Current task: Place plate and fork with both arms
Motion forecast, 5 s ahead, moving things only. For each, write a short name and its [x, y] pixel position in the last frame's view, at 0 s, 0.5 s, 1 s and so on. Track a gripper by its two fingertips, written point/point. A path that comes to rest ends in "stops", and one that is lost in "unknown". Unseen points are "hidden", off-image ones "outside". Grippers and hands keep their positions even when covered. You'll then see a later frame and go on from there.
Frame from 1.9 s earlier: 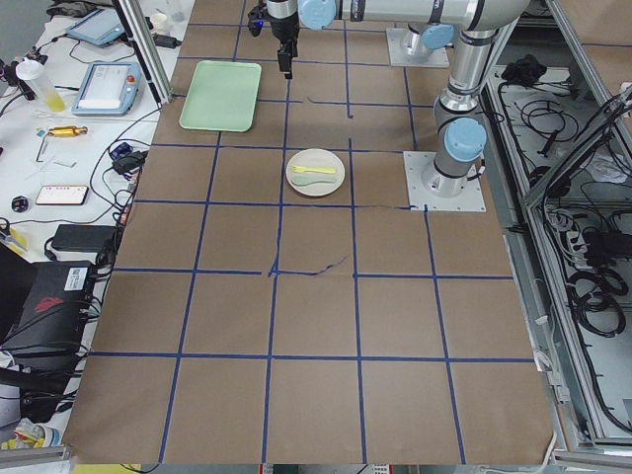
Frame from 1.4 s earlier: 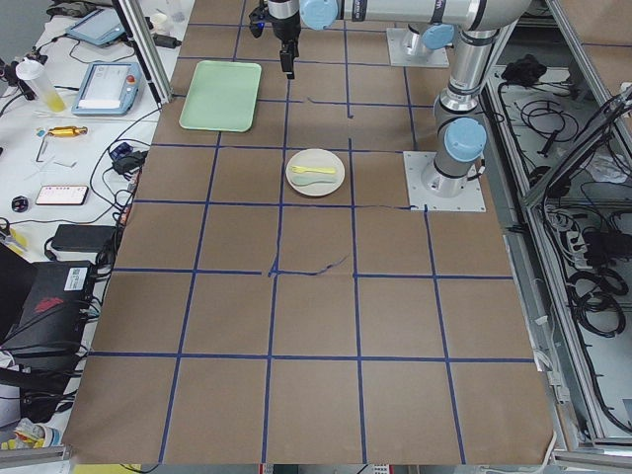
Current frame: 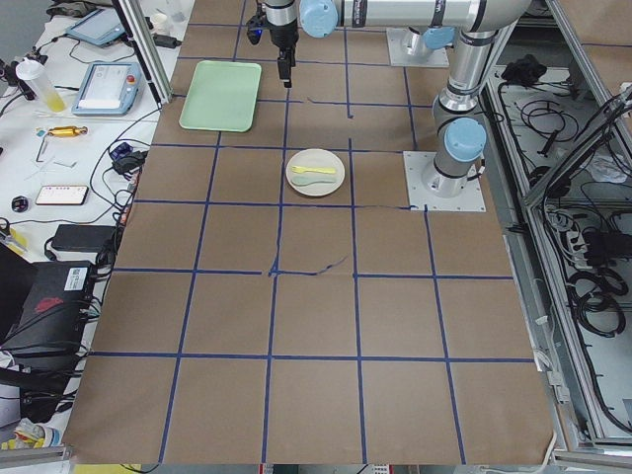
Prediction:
robot's left gripper: [288, 88]/[292, 69] [288, 90]/[292, 71] [286, 104]/[288, 84] [287, 155]/[285, 133] [294, 186]/[294, 163] [301, 197]/[302, 173] [310, 200]/[311, 177] [314, 202]/[315, 181] [315, 201]/[316, 187] [314, 196]/[314, 193] [305, 195]/[305, 193]
robot's right gripper: outside outside [301, 4]/outside [300, 8]/outside [301, 9]/outside [301, 10]/outside stops

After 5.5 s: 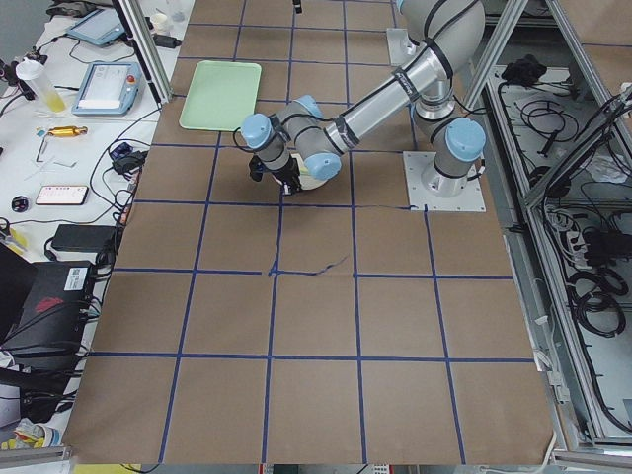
white round plate: [302, 167] [299, 157] [297, 150] hidden hidden hidden hidden hidden hidden hidden hidden
robot's left gripper: [300, 191]/[300, 190] [297, 185]/[297, 183] [287, 166]/[287, 164] [269, 131]/[268, 130] [245, 115]/[244, 113] [227, 111]/[227, 110] [223, 112]/[223, 111] [226, 110]/[226, 108] [226, 112]/[227, 105] [225, 117]/[227, 95] [237, 142]/[240, 121]
robot's right gripper: [299, 14]/outside [298, 14]/outside [299, 13]/outside [298, 12]/outside [298, 11]/outside [299, 11]/outside [300, 12]/outside [299, 12]/outside [299, 12]/outside [290, 13]/outside [267, 31]/[268, 16]

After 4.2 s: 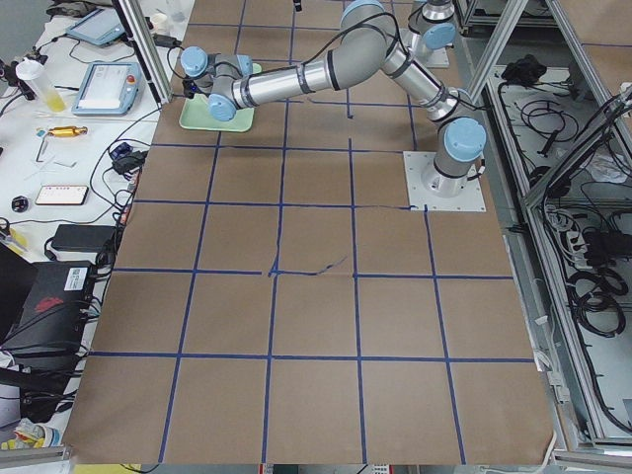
robot's left gripper: [224, 113]/[226, 97] [231, 127]/[232, 105] [239, 148]/[242, 127] [242, 155]/[246, 134] [242, 162]/[245, 140] [253, 160]/[257, 140] stops
robot's right gripper: [298, 11]/outside [279, 21]/[278, 7] [260, 38]/[259, 23] [243, 51]/[242, 39] [236, 66]/[235, 58] [231, 75]/[230, 69] [225, 82]/[224, 77] [227, 85]/[226, 80] [229, 87]/[228, 83] stops

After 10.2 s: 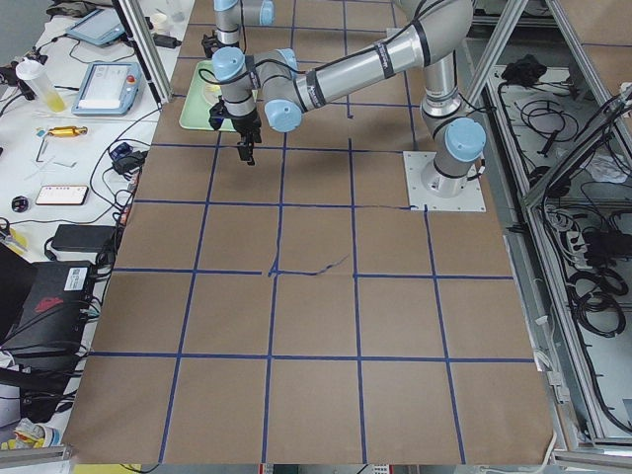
yellow plastic fork: [227, 88] [227, 88] hidden hidden hidden hidden hidden hidden hidden hidden [235, 71]
robot's left gripper: [252, 165]/[258, 144] [252, 165]/[258, 145] [252, 165]/[258, 145] [252, 165]/[258, 145] [253, 165]/[259, 145] [254, 166]/[260, 145] [257, 166]/[263, 146] [257, 167]/[262, 146] [256, 157]/[262, 138] [274, 133]/[273, 115] [282, 103]/[280, 84]
robot's right gripper: [233, 88]/[231, 83] [234, 89]/[232, 84] [236, 86]/[236, 84] [235, 71]/[235, 69] [235, 63]/[235, 62] [238, 72]/[239, 71] [242, 73]/[242, 71] [241, 63]/[243, 54] [255, 34]/[256, 21] [272, 8]/outside [283, 4]/outside

